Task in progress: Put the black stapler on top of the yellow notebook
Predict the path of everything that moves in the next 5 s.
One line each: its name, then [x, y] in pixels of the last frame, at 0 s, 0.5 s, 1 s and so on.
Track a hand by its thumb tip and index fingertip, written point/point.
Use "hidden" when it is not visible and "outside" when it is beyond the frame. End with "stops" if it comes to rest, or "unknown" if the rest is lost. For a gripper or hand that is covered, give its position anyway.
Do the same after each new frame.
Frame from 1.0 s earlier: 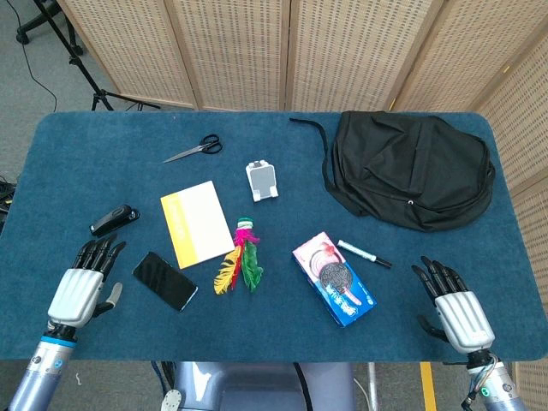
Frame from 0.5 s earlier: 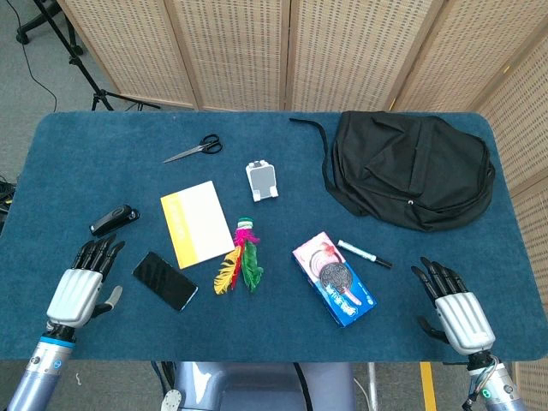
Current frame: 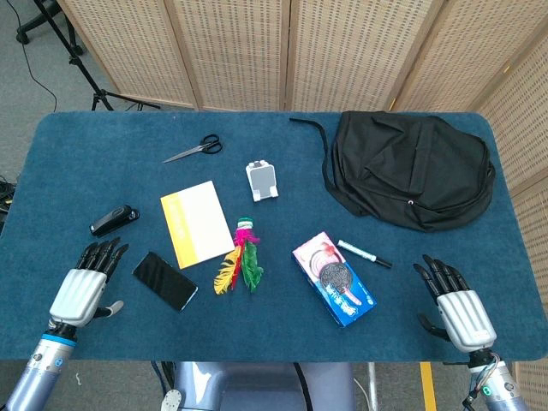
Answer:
black stapler: [114, 220] [114, 220] [114, 220] [114, 220] [114, 220] [114, 220] [114, 221] [112, 222] [119, 213] [140, 206] [166, 209]
left robot hand: [122, 302]/[128, 245] [113, 283]/[119, 225] [114, 260]/[117, 204] [125, 249]/[125, 196] [123, 246]/[123, 193] [125, 241]/[116, 189] [122, 232]/[115, 189] [116, 229]/[112, 202] [124, 219]/[120, 191] [144, 213]/[142, 182] [169, 215]/[171, 185]

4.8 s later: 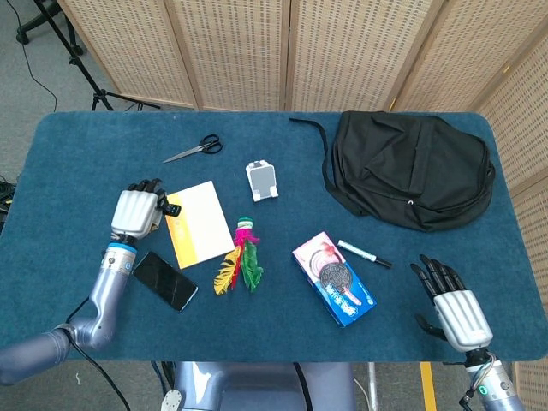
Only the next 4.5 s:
black stapler: [156, 204] [182, 217] [191, 224] [189, 228] stops
left robot hand: [159, 211]/[159, 180] [184, 222]/[189, 193] [194, 229]/[199, 202] [192, 233]/[200, 199] [190, 234]/[202, 196] [187, 234]/[203, 196] [181, 234]/[196, 191] [158, 248]/[167, 197] [128, 289]/[134, 231] [118, 301]/[119, 243]

